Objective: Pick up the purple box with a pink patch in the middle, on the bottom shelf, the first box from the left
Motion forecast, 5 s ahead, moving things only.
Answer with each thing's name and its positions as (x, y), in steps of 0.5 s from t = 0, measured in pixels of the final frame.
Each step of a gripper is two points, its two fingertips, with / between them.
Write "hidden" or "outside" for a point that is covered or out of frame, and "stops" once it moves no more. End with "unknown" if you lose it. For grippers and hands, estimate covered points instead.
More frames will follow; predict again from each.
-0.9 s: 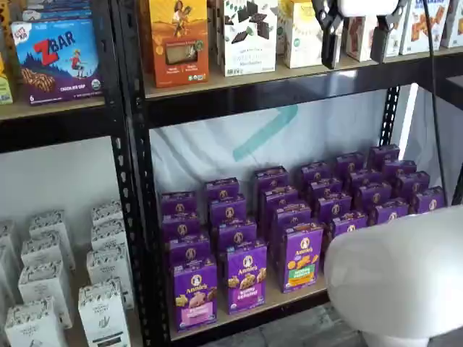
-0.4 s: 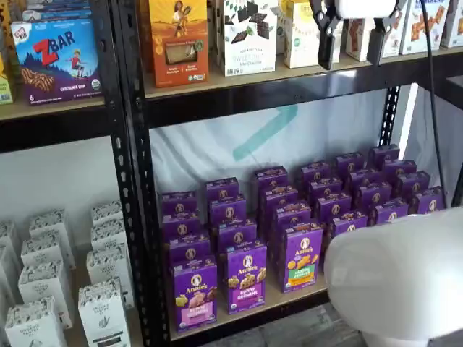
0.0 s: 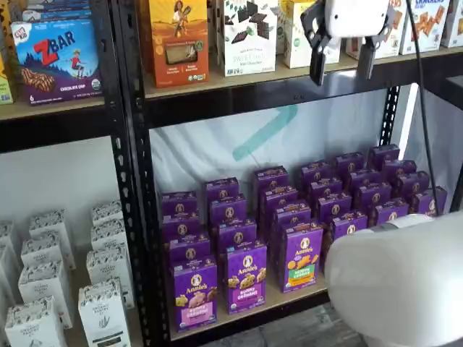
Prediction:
white gripper with black fingers: (319, 85)/(366, 80) (300, 116)/(346, 111) (281, 144)/(324, 140) (271, 170)/(312, 166) (260, 197)/(300, 193) (249, 219)/(288, 213) (239, 230)/(277, 224) (228, 243)/(266, 236) (218, 257)/(255, 249) (212, 265)/(249, 258) (208, 271)/(244, 264)

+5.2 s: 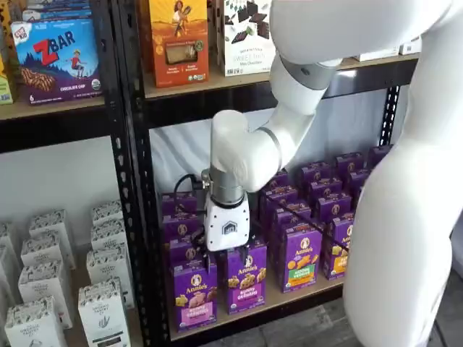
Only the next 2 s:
white gripper with black fingers: (208, 273)/(243, 265) (207, 279)/(242, 270) (206, 275)/(240, 267) (206, 269)/(238, 261) (205, 263)/(236, 256)

